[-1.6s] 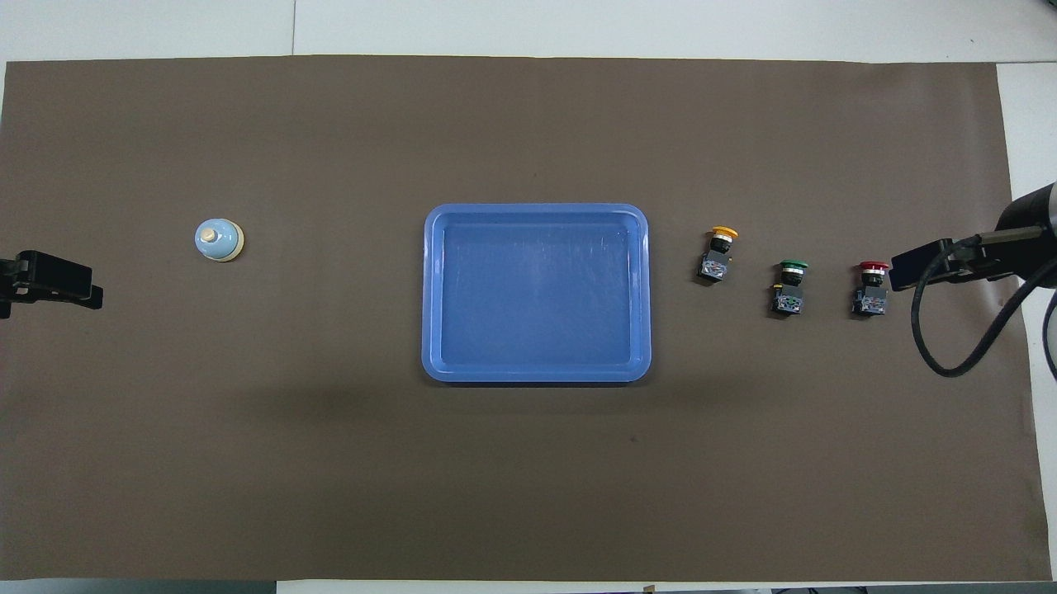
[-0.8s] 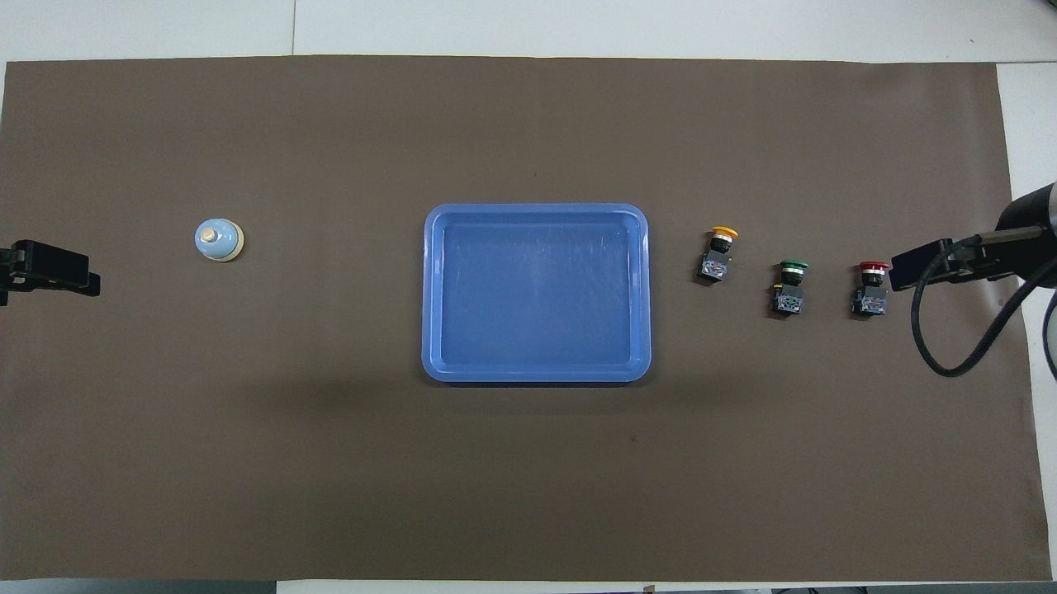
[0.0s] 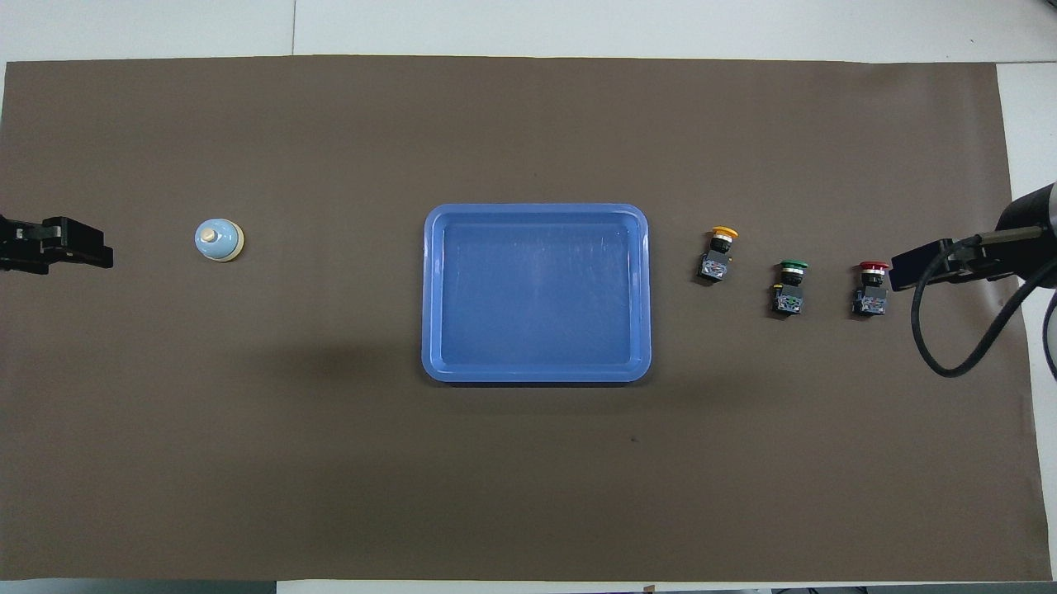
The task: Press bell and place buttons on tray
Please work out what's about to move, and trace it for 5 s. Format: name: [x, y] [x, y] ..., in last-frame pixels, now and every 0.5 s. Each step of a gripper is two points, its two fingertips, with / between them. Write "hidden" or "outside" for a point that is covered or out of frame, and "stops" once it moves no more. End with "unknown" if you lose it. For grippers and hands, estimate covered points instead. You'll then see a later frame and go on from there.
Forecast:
robot's left gripper: [107, 256]/[67, 262] [151, 232]/[150, 233] [168, 226]/[167, 226] [181, 226]/[180, 226] [192, 226]/[191, 227] [202, 231]/[201, 231] [208, 230]/[207, 230] [188, 221]/[187, 221] [132, 197]/[85, 206] [77, 244]/outside [90, 263]/[2, 277]

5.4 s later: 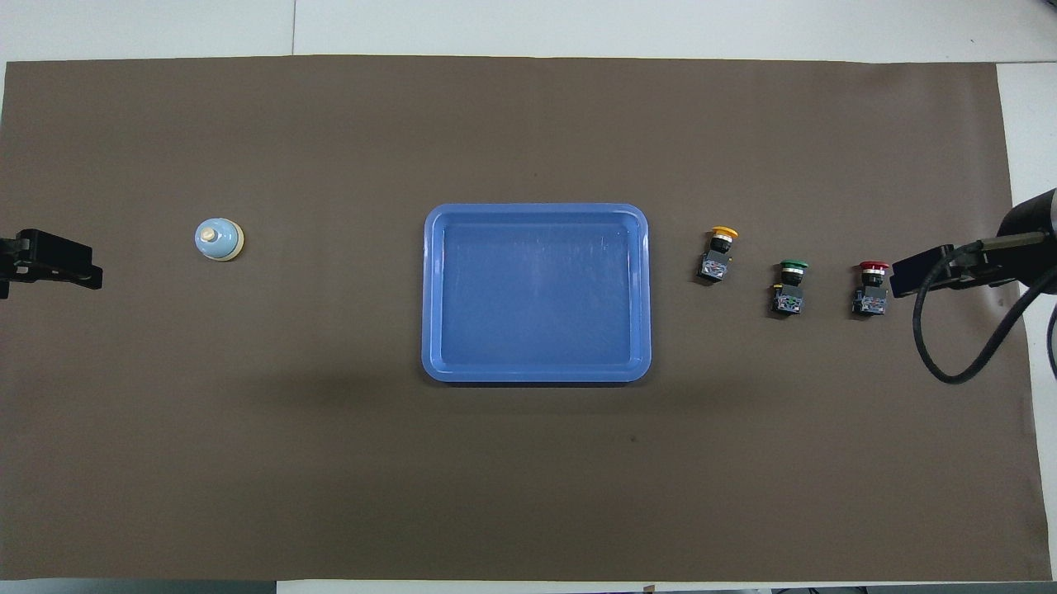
yellow push button: [718, 254] [718, 254] [718, 254] [718, 254] [718, 254] [718, 254] [716, 254] [707, 254] [639, 256] hidden [596, 290]
robot's right gripper: [988, 276]/[897, 286] [911, 271]/[827, 272] [795, 257]/[727, 248] [740, 253]/[682, 242] [749, 257]/[692, 245] [749, 270]/[694, 256] [735, 271]/[702, 262] [726, 264]/[702, 258] [654, 264]/[627, 258] [613, 293]/[588, 289] [610, 305]/[582, 300]

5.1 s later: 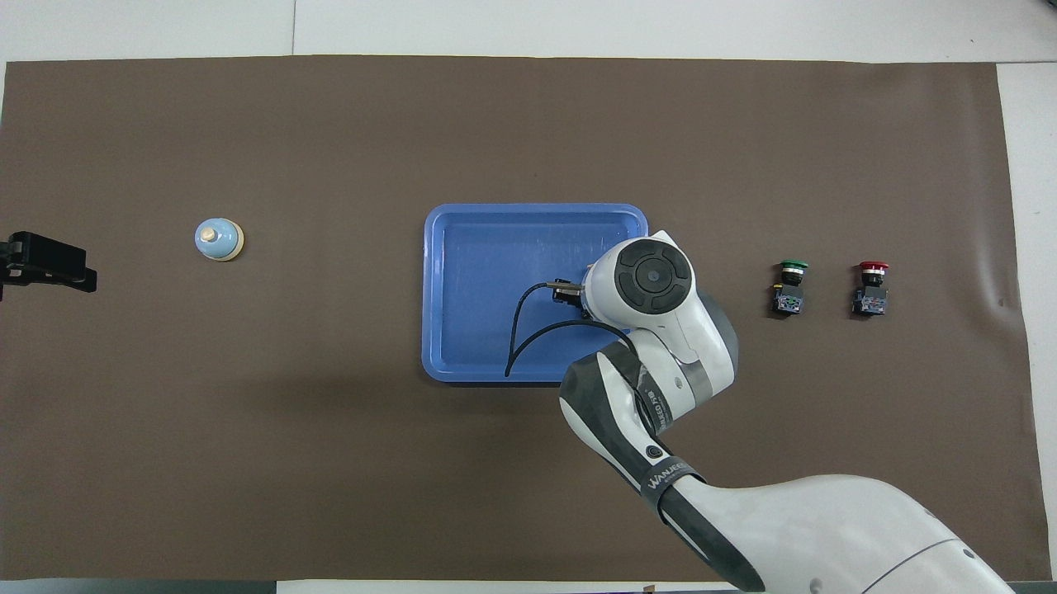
green push button: [791, 289] [791, 289] hidden hidden [791, 289] [791, 289] [791, 288] [789, 280] [749, 259] [625, 258] [547, 272]
robot's right gripper: [616, 306]/[577, 299] [682, 286]/[620, 269] [806, 272]/[741, 259] [827, 288]/[767, 279] [817, 294]/[760, 287] [817, 292]/[764, 285] [803, 290]/[775, 286] [798, 286]/[774, 283] [751, 253]/[724, 249] [637, 262]/[610, 257] [555, 279]/[530, 274]

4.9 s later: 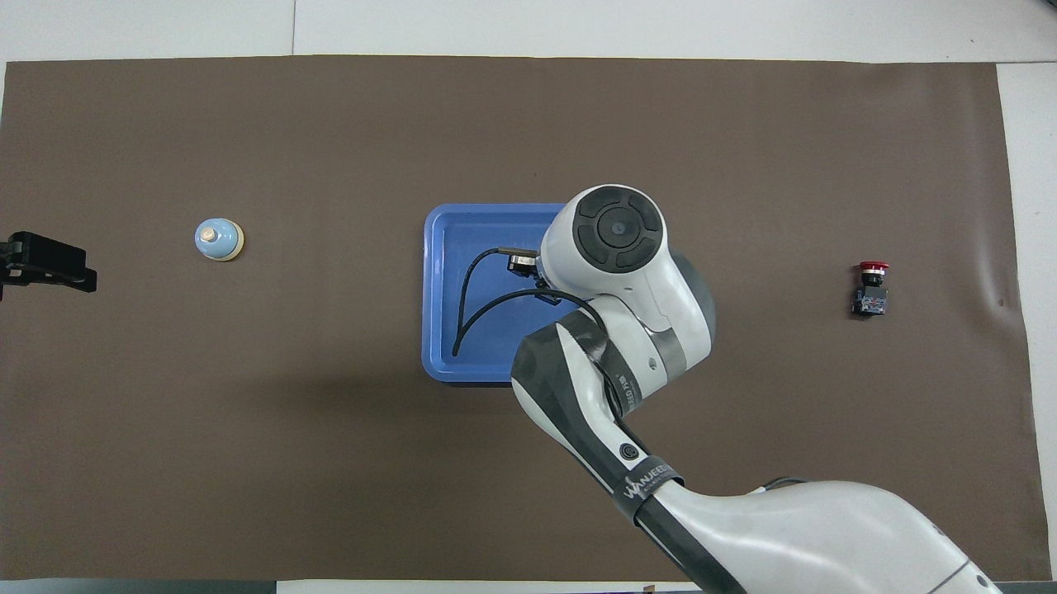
robot's right gripper: [561, 278]/[535, 274] [547, 282]/[523, 277] [565, 283]/[515, 273] [649, 251]/[588, 234] [809, 236]/[741, 228] [918, 255]/[852, 250] [919, 285]/[857, 278] [909, 296]/[850, 289] [906, 294]/[848, 288] [903, 296]/[846, 288] [896, 297]/[847, 290]

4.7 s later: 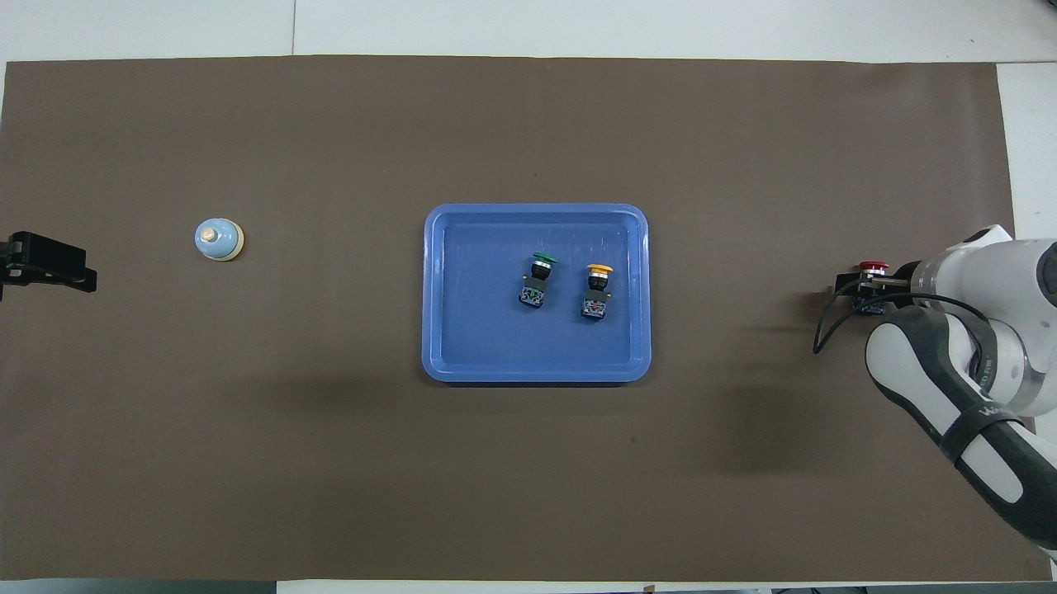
red push button: [870, 289] [867, 287] [859, 285] [749, 250] [594, 268] hidden hidden hidden [479, 300] stops
robot's right gripper: [900, 297]/[845, 289] [882, 295]/[855, 291] [877, 286]/[851, 283] [774, 248]/[745, 243] [606, 279]/[578, 272] [493, 296]/[467, 290] [495, 310]/[470, 304] [520, 309]/[465, 293] [623, 251]/[562, 224] [774, 218]/[702, 208] [892, 239]/[812, 242]

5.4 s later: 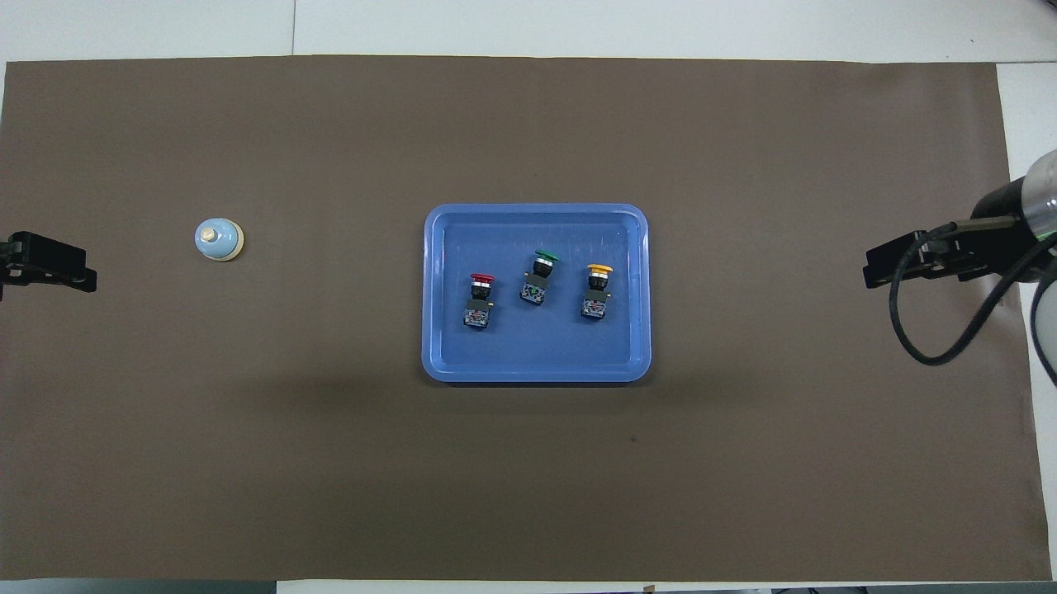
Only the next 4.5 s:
robot's left gripper: [88, 280]/[0, 290] [88, 280]/[0, 290] [88, 280]/[0, 290] [88, 280]/[0, 290] [88, 280]/[0, 290] [88, 280]/[0, 290] [88, 280]/[0, 290] [88, 280]/[0, 290] [89, 280]/[1, 290] [109, 272]/[31, 281]
robot's right gripper: [958, 270]/[871, 276] [1013, 274]/[921, 283] stops

